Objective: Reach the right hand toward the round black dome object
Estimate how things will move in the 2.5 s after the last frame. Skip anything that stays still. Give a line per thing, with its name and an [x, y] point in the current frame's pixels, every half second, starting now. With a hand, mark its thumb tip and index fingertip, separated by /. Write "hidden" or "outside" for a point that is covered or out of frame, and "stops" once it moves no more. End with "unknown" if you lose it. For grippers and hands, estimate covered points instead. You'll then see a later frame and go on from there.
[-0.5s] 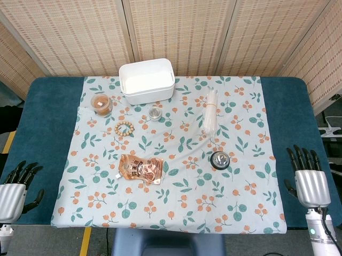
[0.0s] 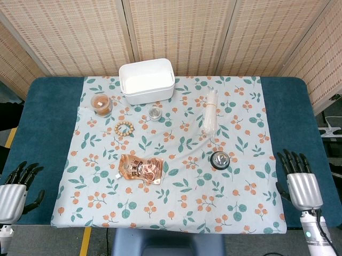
right robot hand: [277, 183]/[278, 153] [259, 180]/[248, 154] [232, 167]/[220, 147] [223, 169]/[212, 150] [236, 171]/[225, 150] [256, 173]/[245, 149]

